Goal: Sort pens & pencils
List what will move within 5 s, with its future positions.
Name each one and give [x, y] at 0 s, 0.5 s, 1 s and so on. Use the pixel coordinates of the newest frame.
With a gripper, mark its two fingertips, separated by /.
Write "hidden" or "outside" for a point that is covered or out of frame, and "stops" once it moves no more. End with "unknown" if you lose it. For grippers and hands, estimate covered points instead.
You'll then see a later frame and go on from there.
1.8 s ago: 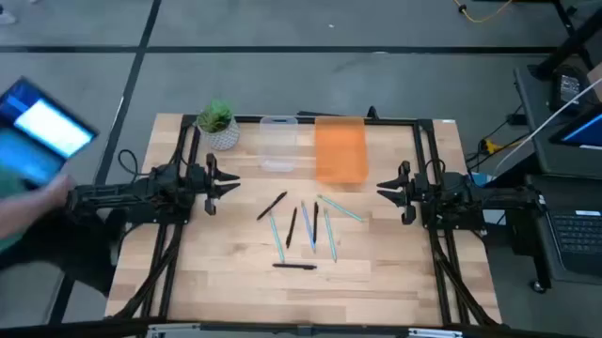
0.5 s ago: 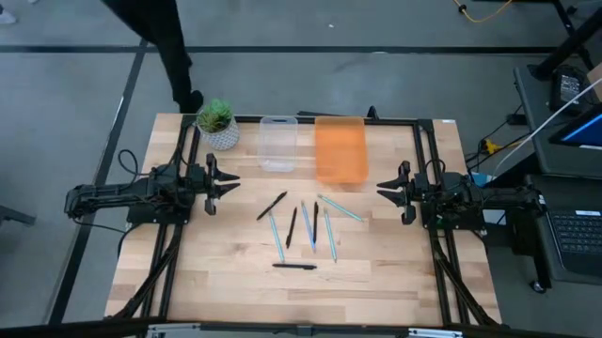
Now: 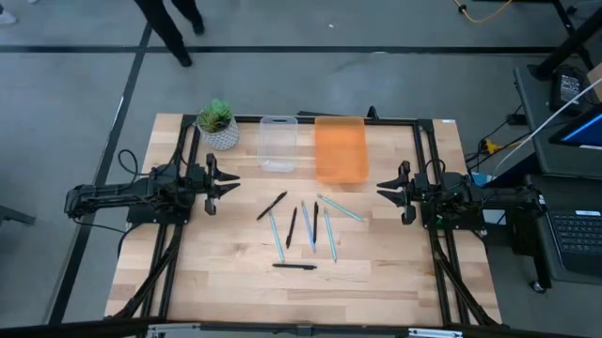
robot's left gripper: [241, 179]/[241, 184] [241, 179]/[241, 184] [241, 178]/[241, 183] [240, 172]/[240, 178] [238, 176]/[237, 180] [206, 156]/[203, 162] [204, 131]/[202, 138] [185, 105]/[184, 112] [210, 133]/[211, 138] [200, 134]/[202, 139] [193, 135]/[196, 140]
robot's right gripper: [377, 191]/[377, 185] [377, 191]/[377, 185] [377, 191]/[377, 185] [386, 183]/[385, 178] [386, 183]/[384, 179] [430, 161]/[427, 155] [425, 136]/[423, 128] [425, 117]/[422, 109] [383, 158]/[384, 152] [355, 179]/[357, 175] [352, 197]/[354, 193]

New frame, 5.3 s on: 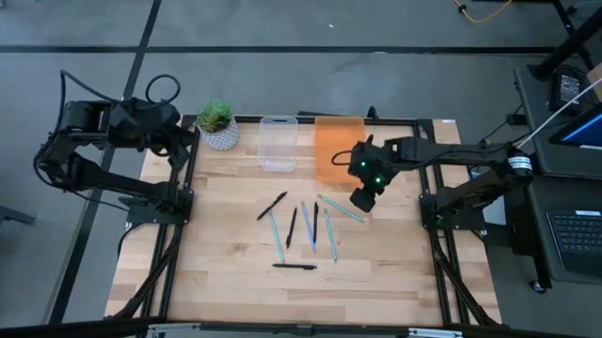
robot's right gripper: [354, 206]/[358, 199] [351, 218]/[355, 213] [346, 217]/[349, 212] [338, 215]/[340, 207] [337, 213]/[339, 205] [330, 208]/[333, 201] [335, 212]/[339, 205] [338, 214]/[342, 207] [337, 213]/[341, 206] [341, 213]/[345, 207] [344, 217]/[348, 210]

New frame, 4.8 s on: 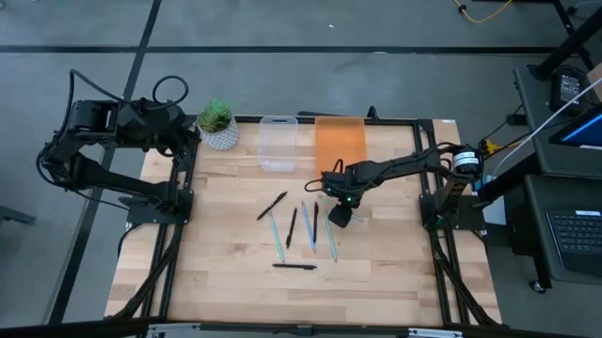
robot's right gripper: [341, 216]/[345, 209] [344, 218]/[348, 211] [344, 217]/[347, 212] [344, 219]/[347, 216] [344, 219]/[347, 215] [345, 217]/[347, 215] [346, 217]/[347, 216] [345, 216]/[346, 215] [343, 214]/[344, 213] [348, 199]/[349, 197] [352, 176]/[352, 175]

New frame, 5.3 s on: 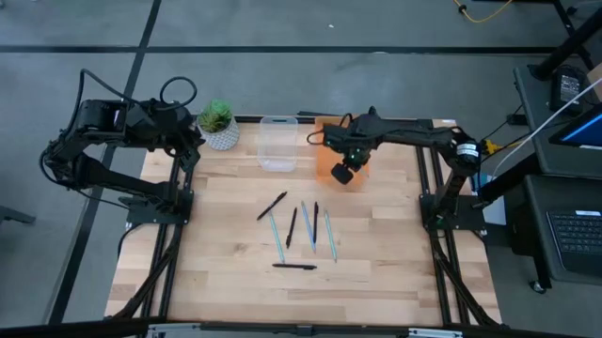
light blue pencil: [345, 156] [344, 143] [343, 145] [343, 158] stops
robot's right gripper: [354, 167]/[355, 166] [349, 150]/[351, 149] [349, 151]/[350, 149] [344, 152]/[348, 148] [340, 167]/[344, 164] [339, 184]/[340, 182] [333, 186]/[334, 185] [334, 215]/[336, 211] [331, 224]/[334, 219] [331, 227]/[336, 222] [324, 226]/[330, 223]

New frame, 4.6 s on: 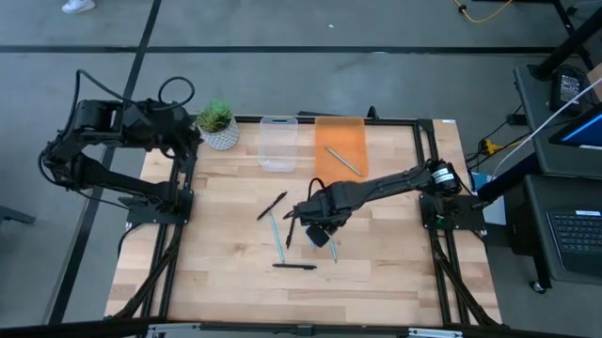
robot's right gripper: [331, 226]/[336, 221] [327, 228]/[333, 225] [325, 233]/[332, 231] stops

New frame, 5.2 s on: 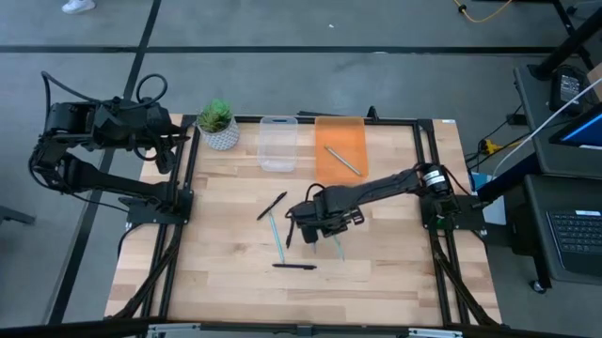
light blue pencil: [334, 235] [336, 231] [340, 228] [340, 208] [342, 180] [345, 155] [345, 144] [343, 141] [338, 143] [335, 145] [332, 150]
robot's right gripper: [332, 233]/[334, 233] [333, 229]/[335, 228] [336, 225]/[338, 224] [338, 206]/[340, 205] [340, 179]/[342, 178] [345, 156]/[347, 155] [343, 145]/[345, 145] [342, 144]/[344, 143] [336, 146]/[338, 146] stops

